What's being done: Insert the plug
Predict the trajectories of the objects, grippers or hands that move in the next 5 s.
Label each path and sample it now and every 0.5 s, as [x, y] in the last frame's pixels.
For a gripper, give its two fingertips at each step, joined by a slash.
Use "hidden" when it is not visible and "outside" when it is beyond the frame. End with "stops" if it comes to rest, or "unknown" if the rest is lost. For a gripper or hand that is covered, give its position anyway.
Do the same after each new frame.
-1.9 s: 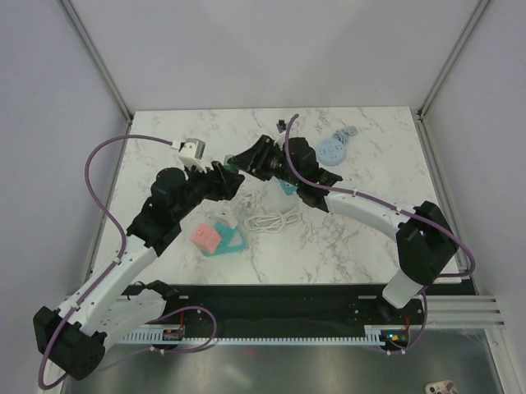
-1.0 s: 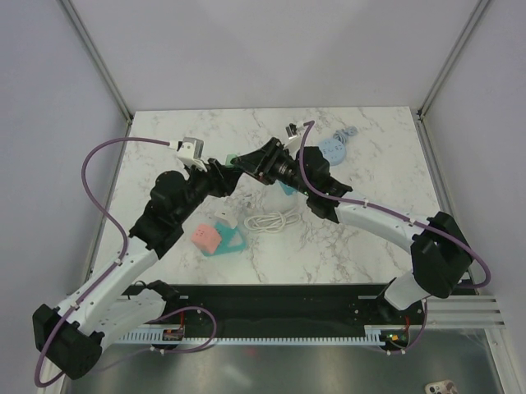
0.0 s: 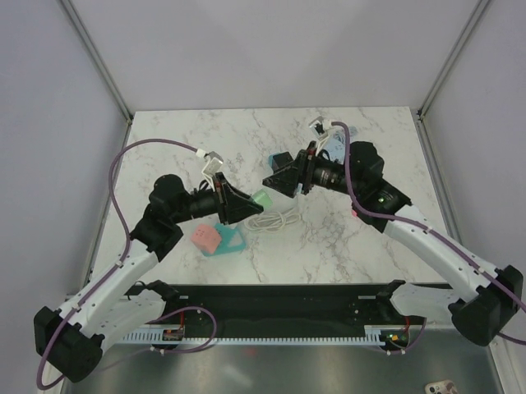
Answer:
small green plug: [261, 199] [265, 201] [266, 202] [278, 182] [295, 172] [306, 176] [293, 178] stops
robot's left gripper: [260, 202]/[263, 206] [267, 204]/[267, 209] [269, 206]/[267, 211] [269, 200]/[265, 216] [253, 190]/[264, 204] [223, 187]/[246, 197] [218, 191]/[242, 199] stops
robot's right gripper: [263, 182]/[273, 173] [276, 209]/[281, 195] [271, 208]/[272, 200] [277, 195]/[278, 192] [295, 170]/[300, 168] [307, 174]/[313, 172] [294, 177]/[300, 176] [289, 176]/[294, 174] [288, 178]/[293, 176] stops

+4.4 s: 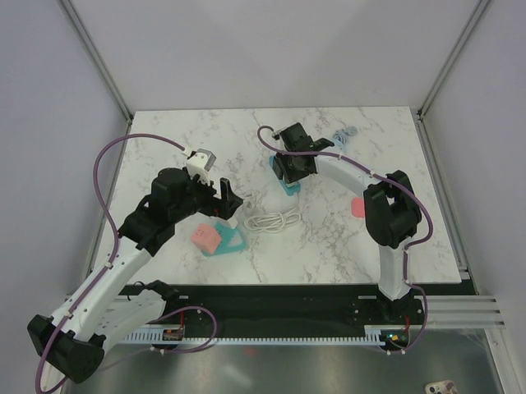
round light-blue power socket: [331, 152] [331, 152] [331, 152] [331, 152] [331, 152] [331, 152] [331, 152] [331, 152] [333, 167] [335, 190] [336, 192]
robot's right gripper: [289, 180]/[294, 178] [288, 181]/[293, 179] [285, 184]/[298, 179] [288, 168]/[291, 167] [285, 174]/[287, 174] [282, 170]/[290, 167] [315, 146]/[340, 149] [323, 135]/[347, 140] [325, 142]/[343, 147] [328, 176]/[350, 180] [350, 180]/[375, 187]

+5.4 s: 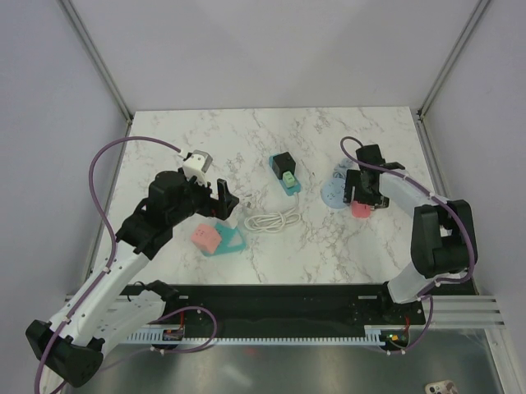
flat pink plug: [361, 208] [361, 208] [361, 207] [347, 197] [307, 177] [291, 187] [286, 192] [286, 193] [286, 196] [284, 199] [280, 201]
robot's left gripper: [213, 190]/[238, 199] [213, 190]/[238, 198] [214, 191]/[238, 199] [223, 180]/[245, 186] [258, 175]/[269, 199] [281, 181]/[286, 216] [285, 177]/[292, 212] [285, 181]/[291, 213] [288, 187]/[291, 209] [284, 187]/[289, 212] [279, 191]/[284, 214]
robot's right gripper: [350, 204]/[375, 207] [350, 212]/[373, 215] [353, 212]/[368, 214] [341, 199]/[357, 202] [305, 190]/[310, 191] [290, 202]/[290, 203] [288, 206]/[287, 207] [287, 206]/[286, 207] [287, 208]/[286, 208] [286, 208]/[289, 208] [290, 202]/[297, 201]

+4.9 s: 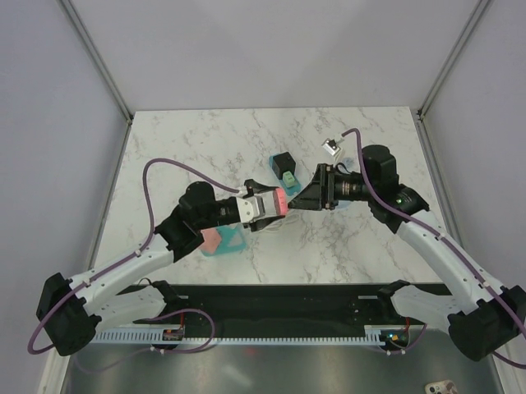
flat pink plug: [280, 201] [279, 199] [279, 200] [278, 199] [316, 188] [346, 181] [351, 179] [350, 180] [348, 182] stops
robot's left gripper: [280, 191]/[285, 214] [278, 189]/[283, 211] [277, 189]/[283, 212] [275, 190]/[281, 212] [263, 179]/[277, 209] [242, 189]/[261, 216] [235, 190]/[255, 216] stops
robot's right gripper: [289, 205]/[296, 204] [289, 191]/[298, 190] [273, 197]/[284, 195] [274, 201]/[279, 200] [323, 171]/[328, 169] [344, 180]/[348, 178] [345, 178]/[349, 175] [348, 183]/[351, 181] [345, 183]/[349, 181] stops

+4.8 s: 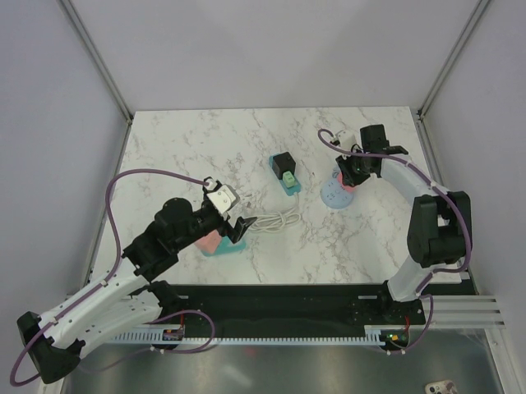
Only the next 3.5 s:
robot's left gripper: [236, 191]/[256, 216] [236, 191]/[256, 216] [235, 191]/[256, 216] [233, 190]/[254, 215] [233, 189]/[254, 214] [235, 190]/[256, 214] [240, 171]/[260, 184] [233, 170]/[251, 183]
robot's right gripper: [344, 183]/[348, 181] [342, 183]/[346, 180] [342, 186]/[346, 183] [342, 193]/[351, 188] [338, 174]/[361, 162] [337, 162]/[363, 164] [341, 176]/[365, 181] [345, 173]/[368, 177]

